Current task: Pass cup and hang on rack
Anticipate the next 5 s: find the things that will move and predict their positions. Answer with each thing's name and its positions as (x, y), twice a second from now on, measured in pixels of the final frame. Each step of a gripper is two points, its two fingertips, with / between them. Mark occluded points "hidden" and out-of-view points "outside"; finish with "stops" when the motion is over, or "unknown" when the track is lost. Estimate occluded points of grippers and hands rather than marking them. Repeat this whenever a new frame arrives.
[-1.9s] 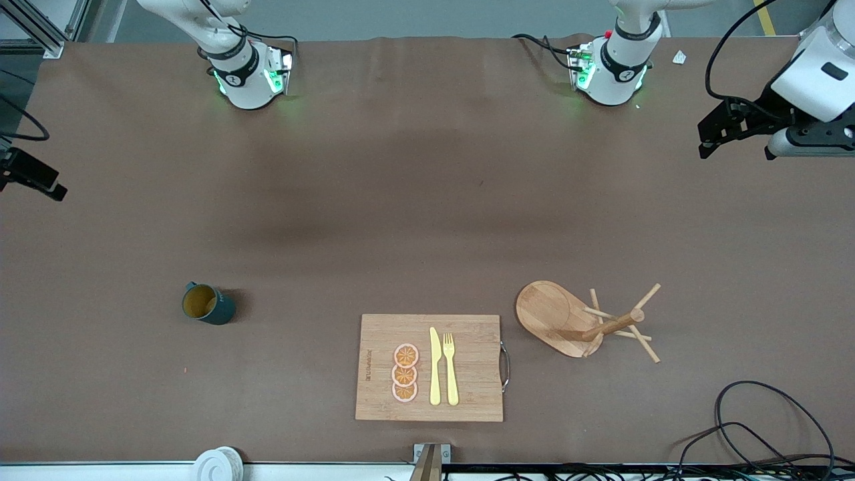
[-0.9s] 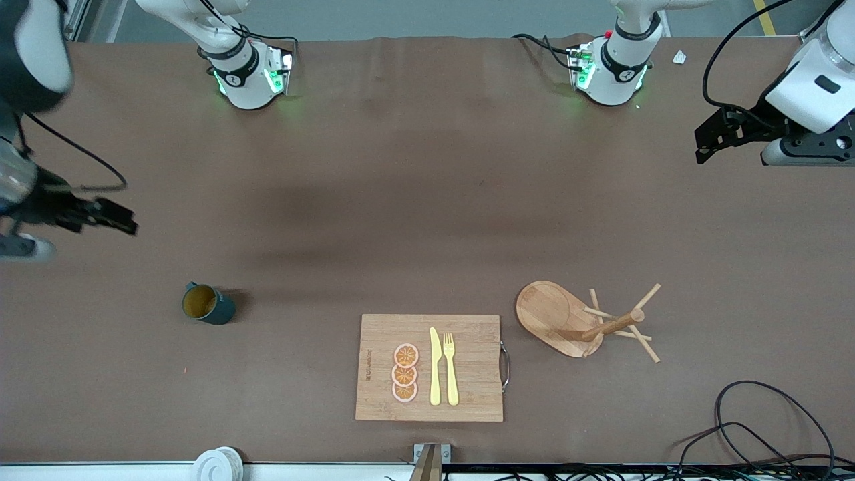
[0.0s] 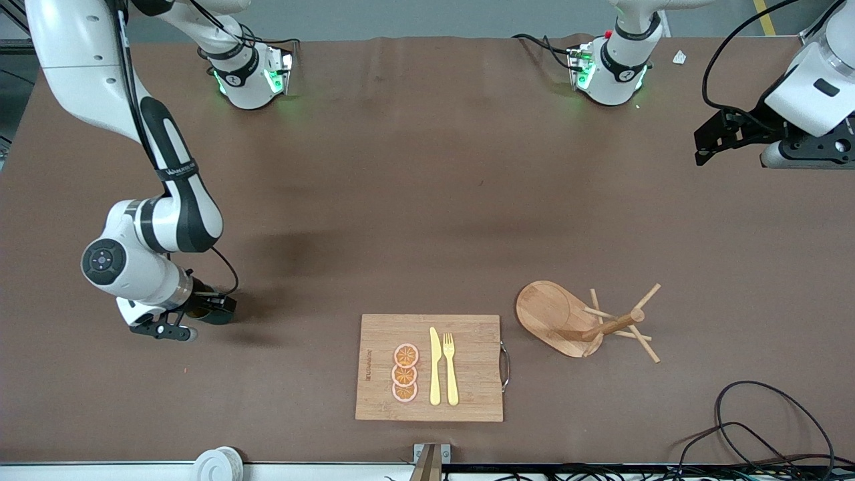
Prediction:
dark teal mug: (207, 303) (208, 306) (295, 307) (409, 265) (441, 253) stops
robot's left gripper: (699, 161)/(758, 163) (707, 163)/(766, 164) (707, 164)/(766, 165) (707, 167)/(766, 167) (713, 168)/(772, 168) (705, 170)/(764, 170) (631, 207)/(684, 205) (521, 237)/(565, 225) (446, 229)/(484, 212) (412, 213)/(445, 196) (411, 207)/(442, 191)
robot's right gripper: (200, 303)/(230, 308) (217, 302)/(219, 303) (307, 301)/(308, 301) (439, 253)/(441, 253) (446, 243)/(455, 242) (379, 276)/(419, 279) (215, 314)/(261, 315) (126, 282)/(175, 284) (54, 228)/(106, 235) (29, 210)/(84, 219) (37, 208)/(92, 216)

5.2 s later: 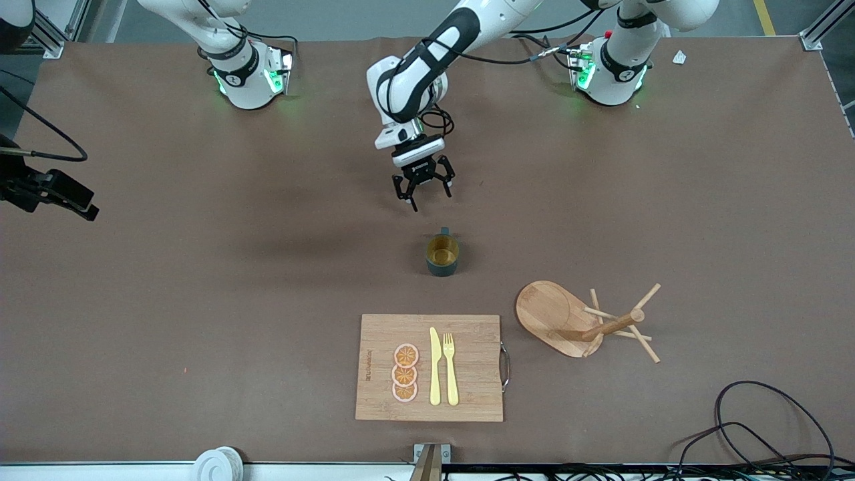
dark teal mug: (442, 253) (442, 253) (442, 253) (443, 254) (444, 258) (433, 255) (426, 256) (457, 282) (510, 304) (531, 308) (536, 298)
robot's left gripper: (417, 210)/(448, 196) (421, 222)/(453, 213) (432, 238)/(465, 229) (436, 242)/(457, 236) (439, 245)/(452, 242) (427, 238)/(434, 236) (417, 238)/(424, 233) (447, 261)/(451, 254) (510, 289)/(511, 280) (536, 295)/(535, 285) (542, 290)/(542, 279)
robot's right gripper: (38, 207)/(92, 215) (44, 205)/(97, 213) (45, 206)/(99, 212) (44, 207)/(99, 213) (58, 211)/(89, 214) (39, 209)/(94, 214) (38, 209)/(94, 215) (39, 210)/(95, 215) (37, 210)/(91, 216) (41, 207)/(95, 213) (44, 205)/(98, 211)

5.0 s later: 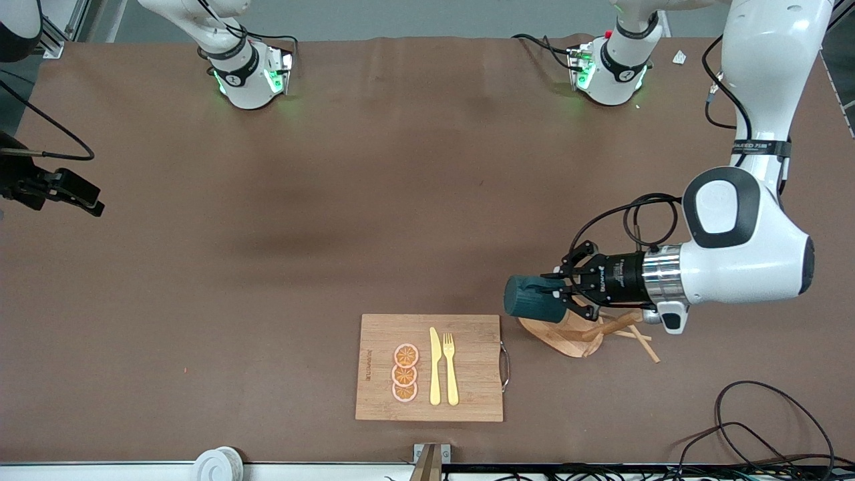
dark teal mug: (536, 298) (560, 305) (581, 313) (587, 316) (590, 319) stops
robot's left gripper: (542, 290)/(542, 279) (570, 298)/(569, 287) (590, 305)/(589, 294) (600, 310)/(599, 300) (600, 314)/(598, 297) (601, 326)/(597, 277) (619, 307)/(620, 259) (648, 282)/(675, 251) (694, 233)/(741, 218) (736, 162)/(793, 156) (723, 139)/(778, 133)

